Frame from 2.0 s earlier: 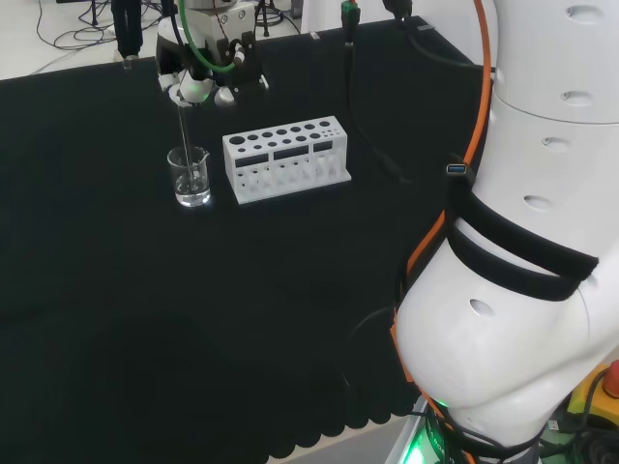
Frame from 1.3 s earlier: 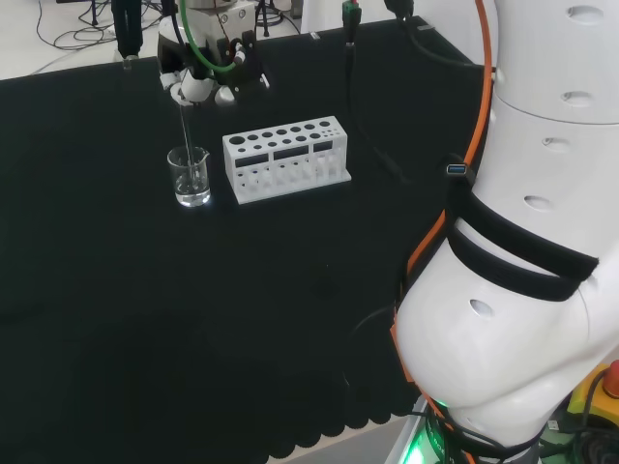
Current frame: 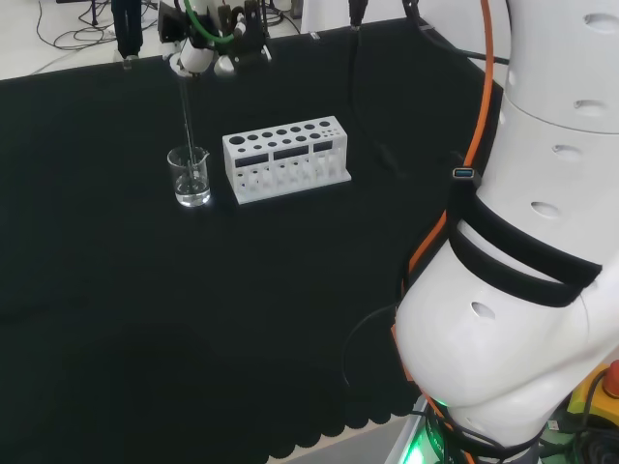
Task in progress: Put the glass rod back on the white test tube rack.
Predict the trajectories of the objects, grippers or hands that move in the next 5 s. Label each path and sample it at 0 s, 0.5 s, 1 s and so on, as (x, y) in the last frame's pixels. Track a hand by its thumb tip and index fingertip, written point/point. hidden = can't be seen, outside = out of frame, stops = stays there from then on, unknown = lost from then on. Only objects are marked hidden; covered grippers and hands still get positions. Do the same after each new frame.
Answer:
glass rod: (188, 113) (194, 99) (200, 84) (210, 74) (224, 68) (240, 62) (255, 57) (257, 61) (258, 66) (256, 72) (253, 77)
robot hand: (183, 72)/(175, 61) (190, 57)/(182, 46) (196, 42)/(189, 31) (207, 31)/(200, 20) (222, 24)/(214, 14) (238, 19)/(231, 10) (254, 14)/(247, 5) (256, 19)/(249, 10) (257, 25)/(249, 15) (255, 30)/(248, 20) (253, 36)/(246, 25)

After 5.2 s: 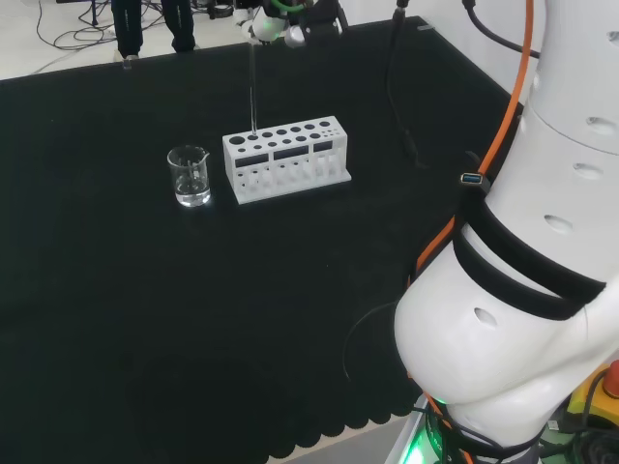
glass rod: (252, 80) (254, 89) (257, 92) (258, 95) (257, 96) (257, 105) (255, 113) (253, 119) (252, 126) stops
robot hand: (252, 39)/(246, 28) (254, 49)/(247, 38) (256, 52)/(249, 41) (257, 56)/(251, 44) (257, 57)/(251, 45) (257, 67)/(250, 55) (253, 75)/(246, 64) (249, 82)/(242, 71) (246, 89)/(239, 77) (247, 92)/(241, 81) (250, 95)/(243, 84)

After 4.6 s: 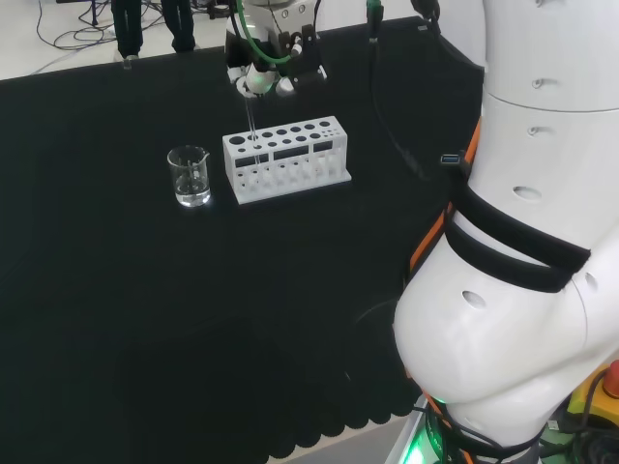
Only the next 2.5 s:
robot hand: (248, 93)/(241, 81) (251, 96)/(244, 84) (251, 96)/(241, 83) (256, 97)/(240, 79) (262, 91)/(245, 72) (267, 84)/(250, 66)

